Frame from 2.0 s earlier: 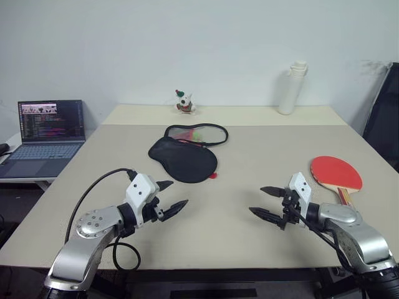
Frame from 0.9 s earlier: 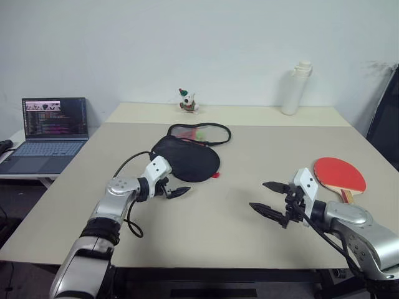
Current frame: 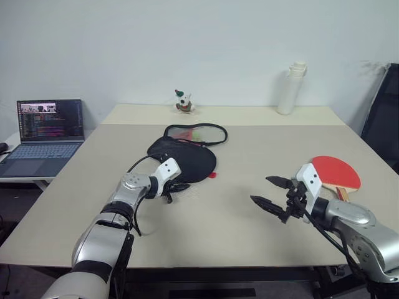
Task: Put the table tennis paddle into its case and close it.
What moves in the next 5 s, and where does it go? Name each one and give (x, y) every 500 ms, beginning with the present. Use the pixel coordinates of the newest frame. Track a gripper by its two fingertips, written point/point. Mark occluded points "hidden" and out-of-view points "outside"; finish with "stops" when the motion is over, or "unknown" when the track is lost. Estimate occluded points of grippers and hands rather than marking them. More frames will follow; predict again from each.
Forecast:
red and black paddle case: (189, 153) (194, 156) (205, 155) (201, 158) (204, 157) (202, 157) (201, 156) (201, 157) (227, 170) (228, 164) (228, 166)
green plush zipper charm: (196, 136) (198, 136) (201, 141) (196, 142) (198, 141) (198, 141) (198, 141) (196, 141) (210, 150) stops
left gripper: (187, 183)/(190, 185) (203, 183)/(206, 186) (238, 172)/(241, 174) (220, 164)/(233, 177) (170, 163)/(182, 176) (163, 163)/(175, 175) (163, 163)/(175, 175) (165, 164)/(177, 178) (173, 169)/(186, 183) (180, 171)/(192, 186) (185, 170)/(195, 187)
right gripper: (265, 178)/(250, 196) (271, 176)/(254, 194) (277, 178)/(261, 194) (274, 171)/(256, 184) (255, 175)/(238, 178) (240, 173)/(225, 178) (221, 168)/(208, 173) (233, 170)/(224, 178) (271, 174)/(268, 178) (276, 152)/(272, 155) (282, 145)/(270, 150)

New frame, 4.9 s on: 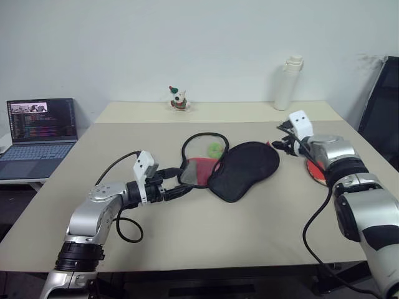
red and black paddle case: (228, 166) (225, 167) (225, 167) (225, 166) (230, 167) (237, 166) (245, 164) stops
left gripper: (184, 170)/(194, 186) (190, 171)/(199, 189) (188, 170)/(197, 188) (188, 170)/(196, 188) (188, 171)/(196, 188) (190, 172)/(198, 190) (191, 174)/(200, 192) (194, 173)/(204, 191) (198, 172)/(208, 190) (216, 162)/(221, 186) (216, 164)/(223, 188)
right gripper: (282, 139)/(272, 144) (281, 169)/(262, 173) (263, 182)/(245, 185) (241, 185)/(228, 188) (246, 184)/(241, 186) (261, 181)/(258, 183) (281, 175)/(278, 177) (296, 167)/(287, 171) (309, 158)/(294, 164) (340, 174)/(322, 177) (334, 184)/(316, 187)

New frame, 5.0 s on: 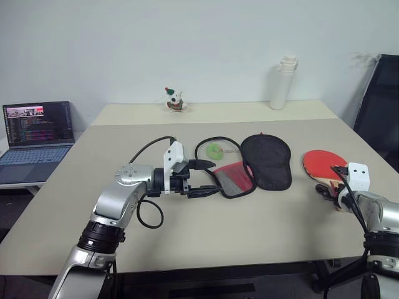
red and black paddle case: (245, 164) (245, 164) (245, 164) (245, 164) (245, 164) (245, 164) (245, 164) (246, 164) (261, 156) (264, 159) (267, 160)
red table tennis paddle: (335, 178) (330, 173) (275, 147) (262, 150) (264, 154) stops
left gripper: (216, 164)/(223, 188) (211, 169)/(219, 192) (208, 172)/(216, 194) (207, 173)/(215, 195) (206, 173)/(215, 195) (201, 172)/(210, 192) (198, 172)/(202, 180) (210, 173)/(212, 174) (244, 151)/(246, 152) (260, 130)/(262, 132) (238, 137)/(240, 139)
right gripper: (334, 184)/(316, 187) (334, 184)/(328, 186) (282, 162)/(276, 164) (269, 163)/(262, 165) (270, 166)/(263, 168) (273, 160)/(257, 160) (270, 162)/(251, 167) (273, 164)/(254, 171) (292, 167)/(272, 173) (308, 169)/(287, 172) (298, 168)/(283, 169)

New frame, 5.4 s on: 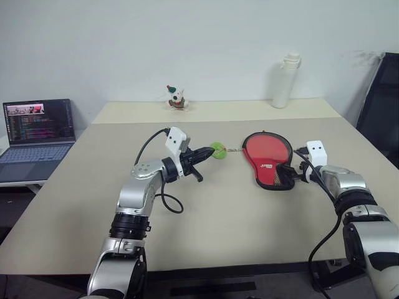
red and black paddle case: (269, 159) (264, 159) (249, 161) (233, 179) (232, 203) (232, 213) stops
red table tennis paddle: (266, 156) (263, 156) (248, 158) (232, 173) (231, 195) (230, 205) stops
green plush zipper charm: (216, 151) (214, 151) (209, 151) (196, 161) (187, 175) (183, 181) (183, 181) (185, 181) (187, 180) stops
left gripper: (213, 148)/(215, 150) (208, 149)/(210, 151) (197, 173)/(199, 174) (190, 192)/(191, 194) (192, 202)/(194, 205) (193, 206)/(194, 209) (183, 189)/(188, 194) (175, 174)/(187, 183) (179, 173)/(194, 183) (186, 176)/(195, 183) (190, 176)/(193, 180)
right gripper: (286, 167)/(277, 166) (277, 168)/(272, 167) (258, 170)/(255, 170) (244, 186)/(241, 188) (245, 211)/(242, 214) (247, 220)/(245, 223) (251, 198)/(242, 204) (242, 186)/(227, 196) (229, 184)/(213, 198) (229, 188)/(213, 202) (233, 193)/(216, 206)

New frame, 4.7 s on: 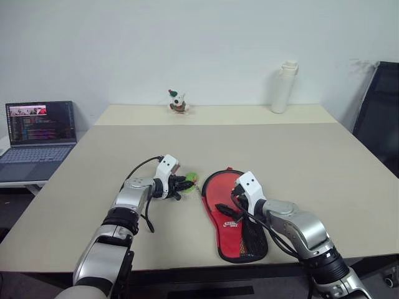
green plush zipper charm: (189, 182) (189, 178) (197, 163) hidden (252, 156) hidden hidden (251, 166) (249, 164) stops
left gripper: (189, 178)/(194, 183) (190, 175)/(193, 177) (197, 160)/(200, 163) (219, 157)/(221, 160) (245, 158)/(247, 161) (257, 162)/(259, 164) (245, 154)/(254, 168) (233, 164)/(245, 180) (235, 183)/(241, 208) (238, 185)/(244, 210) (240, 185)/(247, 210)
right gripper: (232, 192)/(215, 205) (233, 194)/(217, 207) (229, 200)/(212, 214) (228, 212)/(210, 225) (229, 217)/(211, 230) (228, 217)/(210, 231) (235, 216)/(217, 230) (262, 190)/(244, 200) (270, 155)/(256, 157) (255, 158)/(246, 158) (255, 160)/(249, 161)

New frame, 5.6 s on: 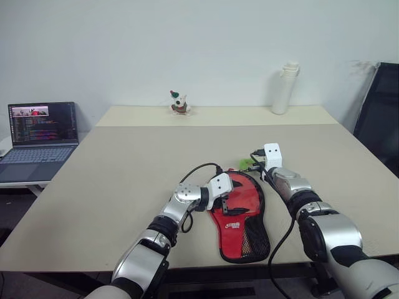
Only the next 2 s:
green plush zipper charm: (248, 165) (274, 204) (287, 244) (280, 268) (267, 280)
right gripper: (256, 163)/(252, 164) (281, 206)/(278, 208) (294, 249)/(292, 251) (288, 277)/(285, 279) (284, 282)/(280, 291)

